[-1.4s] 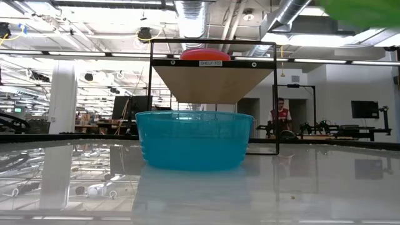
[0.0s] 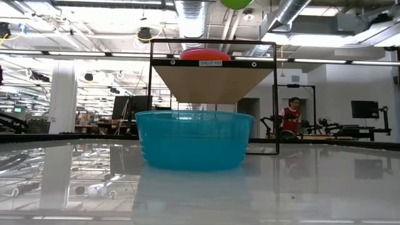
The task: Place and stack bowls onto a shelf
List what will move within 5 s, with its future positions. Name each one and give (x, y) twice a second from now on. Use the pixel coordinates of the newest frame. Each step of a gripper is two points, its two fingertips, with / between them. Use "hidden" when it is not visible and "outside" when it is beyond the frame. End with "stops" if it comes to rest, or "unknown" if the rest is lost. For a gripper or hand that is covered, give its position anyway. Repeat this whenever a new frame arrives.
green bowl: (236, 1) (234, 1) (232, 1) (230, 1) (226, 1) (218, 8) (206, 22) (203, 39) (202, 52) (203, 54) (203, 57)
left gripper: outside outside outside outside outside outside (192, 22)/(195, 19) (186, 37)/(190, 35) (186, 49)/(189, 46) (183, 52)/(192, 48) (186, 46)/(196, 38)

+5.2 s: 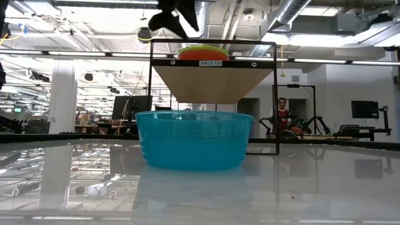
blue bowl: (194, 140) (194, 140) (194, 140) (194, 140) (204, 141) hidden hidden hidden (236, 1) (238, 3) (239, 4)
right gripper: outside outside outside (240, 51)/(281, 76) (237, 122)/(274, 133) outside outside outside outside outside outside

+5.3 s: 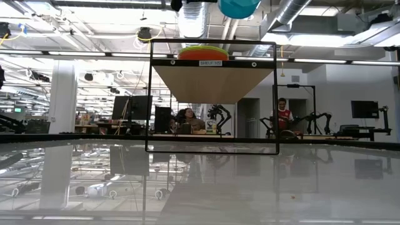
blue bowl: (239, 4) (234, 6) (225, 4) (208, 9) (198, 24) (200, 38) (202, 52) (209, 54) stops
left gripper: (217, 2)/(221, 0) (216, 4)/(219, 1) (209, 7)/(211, 4) (190, 16)/(193, 13) (177, 34)/(181, 30) (178, 45)/(182, 41) (179, 55)/(184, 51) (185, 49)/(200, 38) outside outside outside

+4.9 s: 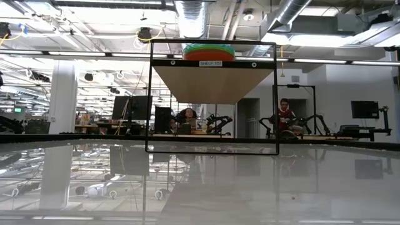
left gripper: outside outside outside (101, 14)/(91, 0) (107, 36)/(98, 17) (111, 54)/(104, 35) (110, 72)/(112, 55) stops
right gripper: outside outside outside (345, 0)/(329, 13) (340, 9)/(325, 29) (333, 21)/(322, 43) (329, 39)/(321, 57) (329, 45)/(321, 61) stops

